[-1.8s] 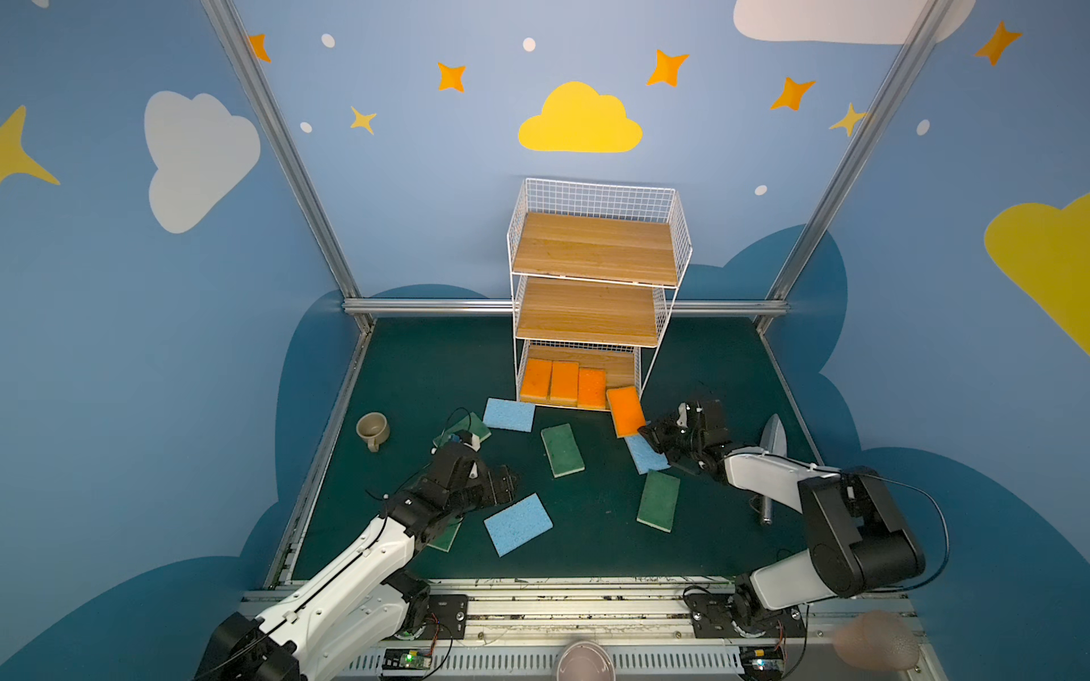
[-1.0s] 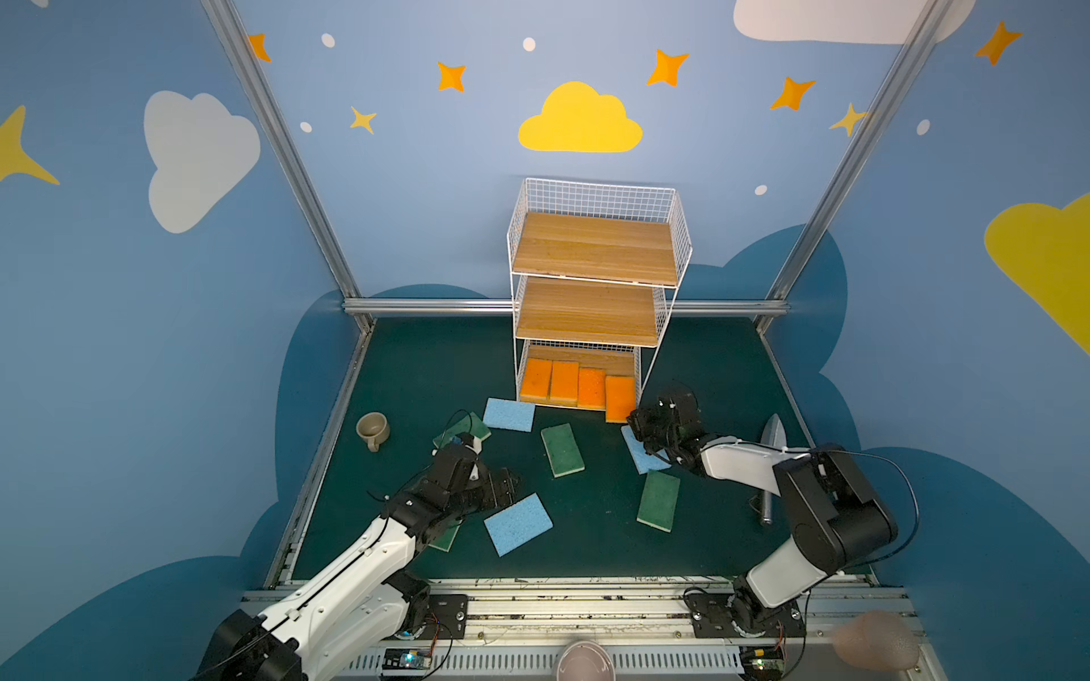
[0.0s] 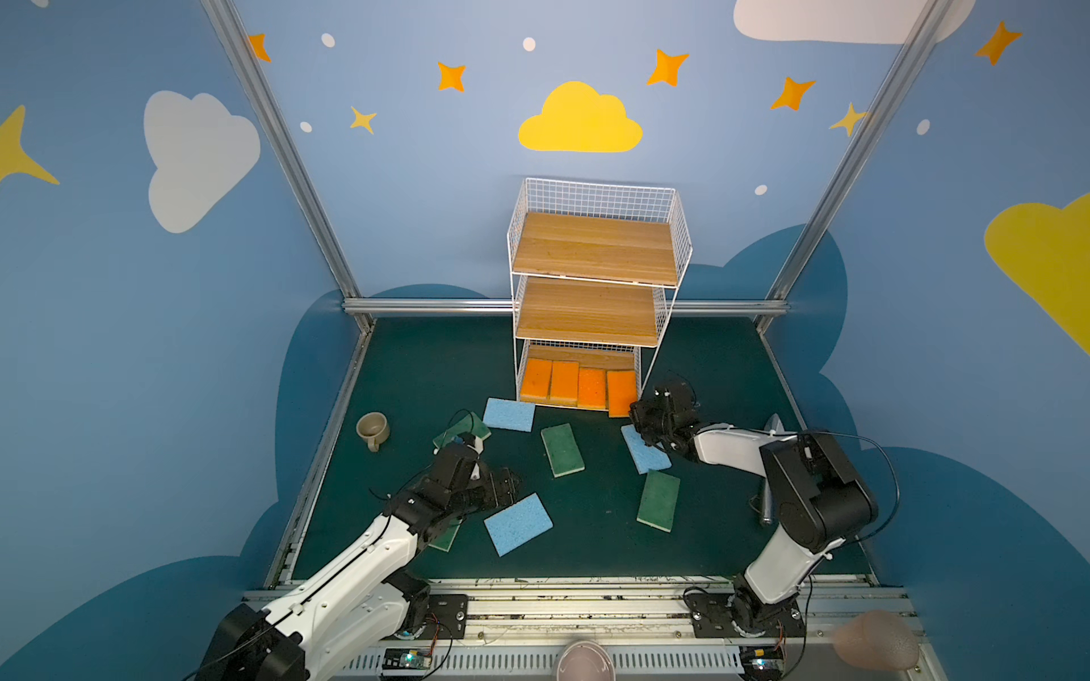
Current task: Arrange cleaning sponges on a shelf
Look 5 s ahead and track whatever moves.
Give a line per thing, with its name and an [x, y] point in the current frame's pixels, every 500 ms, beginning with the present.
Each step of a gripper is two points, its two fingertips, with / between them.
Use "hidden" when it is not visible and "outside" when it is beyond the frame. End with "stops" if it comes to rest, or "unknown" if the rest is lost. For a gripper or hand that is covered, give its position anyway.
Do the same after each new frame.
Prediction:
green sponge: [562, 449] [562, 449] [562, 449] [562, 449] [562, 449] [562, 449] [562, 449] [562, 449] [562, 419] [559, 363] [554, 317]
left gripper: [518, 478]/[521, 490] [518, 478]/[521, 490] [516, 478]/[520, 490] [512, 481]/[516, 492] [508, 484]/[511, 494] [504, 481]/[507, 493] [502, 475]/[506, 487] [501, 468]/[505, 479] [500, 463]/[504, 475] [499, 463]/[503, 475] [502, 455]/[506, 466]
right gripper: [632, 405]/[630, 414] [632, 402]/[630, 410] [630, 399]/[629, 407] [633, 394]/[632, 402] [635, 388]/[637, 397] [604, 428]/[599, 440] [584, 445]/[578, 458] [579, 449]/[575, 459] [577, 427]/[575, 434] [572, 377]/[570, 383] [564, 335]/[564, 342]

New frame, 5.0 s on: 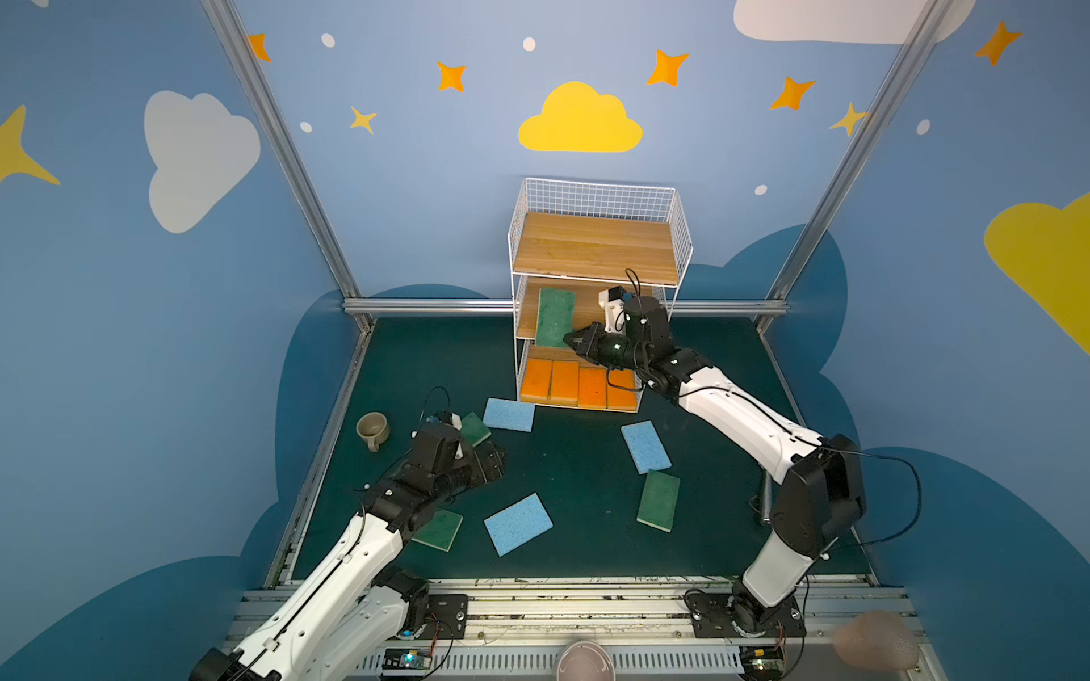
green sponge: [657, 501] [657, 501] [657, 501] [657, 501] [657, 501] [657, 501] [657, 501] [658, 499] [662, 491] [660, 469] [633, 404]
left gripper: [502, 455]/[506, 466] [509, 438]/[513, 449] [508, 436]/[511, 448] [504, 438]/[508, 450] [512, 447]/[514, 460] [583, 471]/[582, 484] [643, 489]/[640, 503] [656, 497]/[652, 510] [656, 495]/[653, 507] [650, 479]/[648, 489] [623, 421]/[621, 427]
right gripper: [564, 335]/[564, 342] [557, 325]/[557, 332] [552, 322]/[552, 329] [550, 320]/[550, 331] [561, 329]/[563, 340] [628, 373]/[632, 385] [704, 413]/[709, 427] stops

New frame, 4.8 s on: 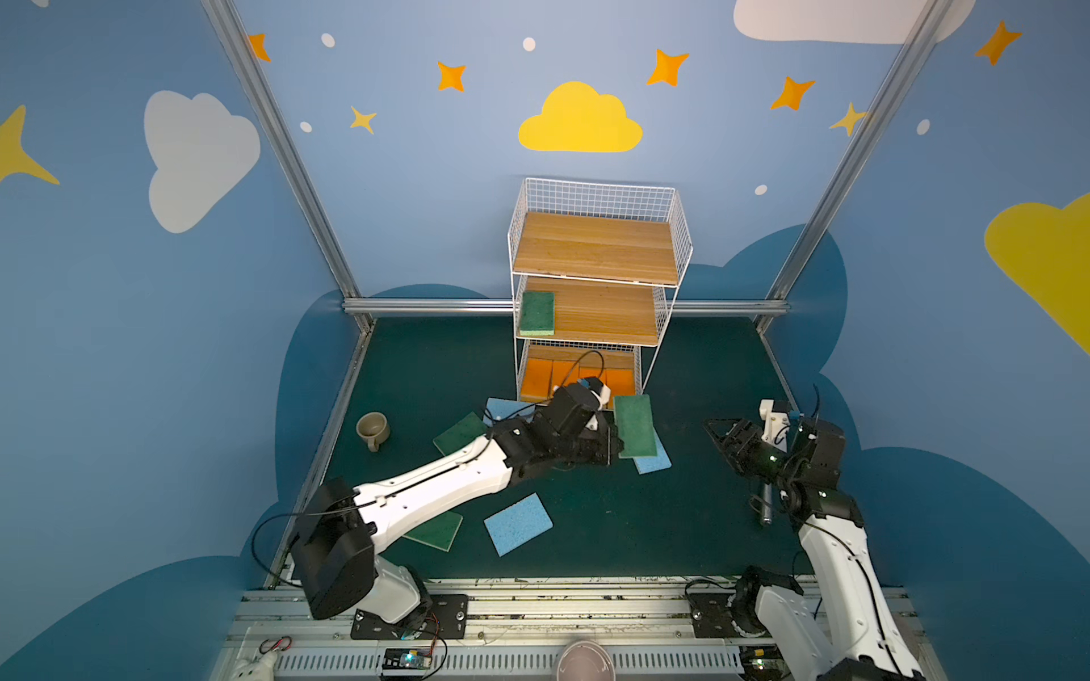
green sponge: [635, 426] [631, 378] [628, 339] [632, 334] stops
left gripper: [625, 443]/[623, 449] [620, 395]/[619, 402] [618, 356]/[617, 363] [623, 350]/[623, 356] [626, 345]/[625, 352] [630, 340]/[628, 349] [638, 347]/[637, 359] [616, 382]/[614, 397] [582, 414]/[582, 429] [557, 433]/[557, 447] [549, 434]/[549, 448]
right gripper: [707, 419]/[712, 434] [699, 415]/[704, 430] [692, 412]/[697, 427] [689, 412]/[694, 426] [687, 412]/[692, 426] [683, 416]/[689, 429] [677, 420]/[684, 432] [668, 399]/[673, 412] [651, 377]/[656, 389] [634, 361]/[640, 371] [625, 353]/[632, 363]

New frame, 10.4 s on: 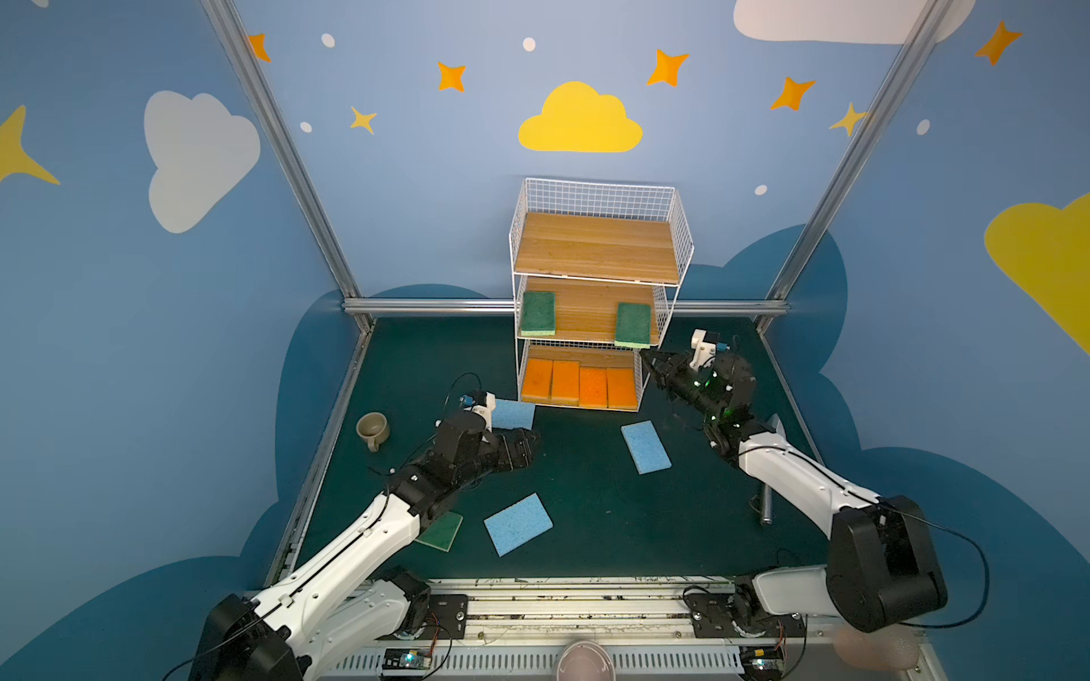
green sponge: hidden hidden hidden [462, 436] [462, 436] [465, 439] [483, 447] stops
left gripper: [536, 439]/[536, 453] [536, 439]/[536, 453] [528, 443]/[529, 456] [500, 446]/[500, 460] [472, 438]/[465, 453] [469, 426]/[455, 445] [495, 435]/[490, 453] [514, 438]/[508, 453] [503, 453]/[502, 466] [491, 463]/[495, 475] [488, 467]/[493, 479]
right gripper: [640, 349]/[644, 358] [644, 346]/[647, 354] [648, 346]/[652, 355] [652, 377]/[656, 387] [648, 417]/[653, 427] [643, 424]/[648, 434] [638, 426]/[643, 436] [622, 427]/[627, 438] [563, 435]/[558, 447] [524, 437]/[519, 448] [513, 440]/[509, 451]

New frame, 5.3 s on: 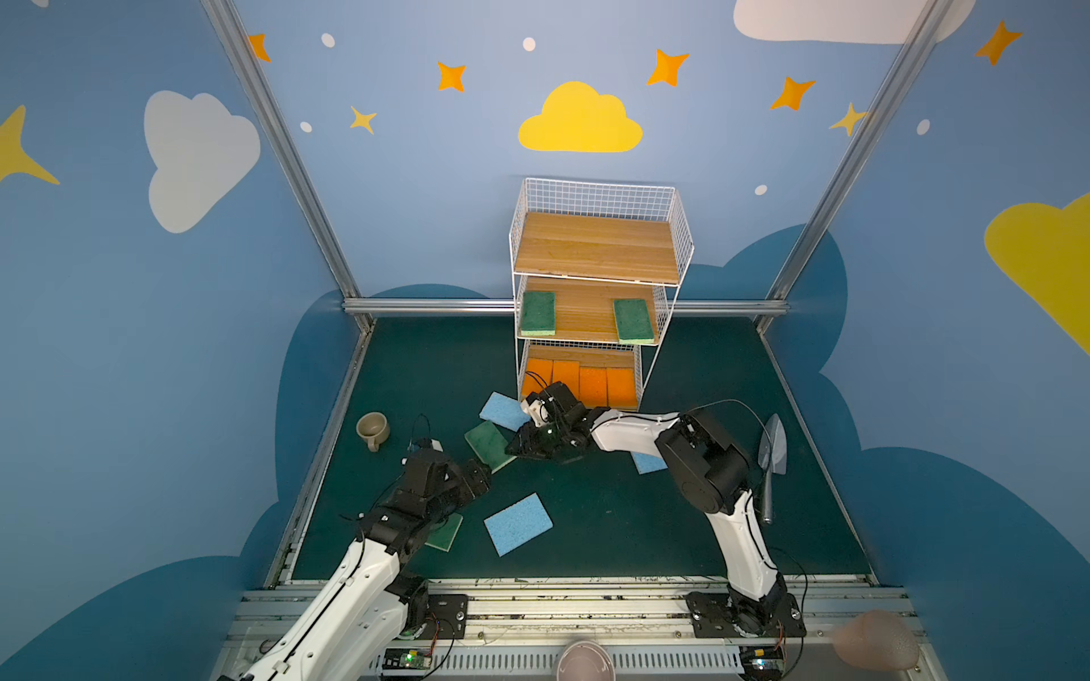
green sponge: [491, 446] [491, 446] [505, 429] [542, 399] [586, 356] [583, 331] [584, 315] [581, 313] [579, 311] stops
right gripper: [509, 443]/[506, 453] [512, 448]/[508, 457] [527, 438]/[525, 447] [561, 414]/[561, 423] [597, 380]/[598, 386] [593, 353]/[594, 360] [594, 339]/[596, 345] [592, 335]/[593, 342] [589, 332]/[591, 339] stops

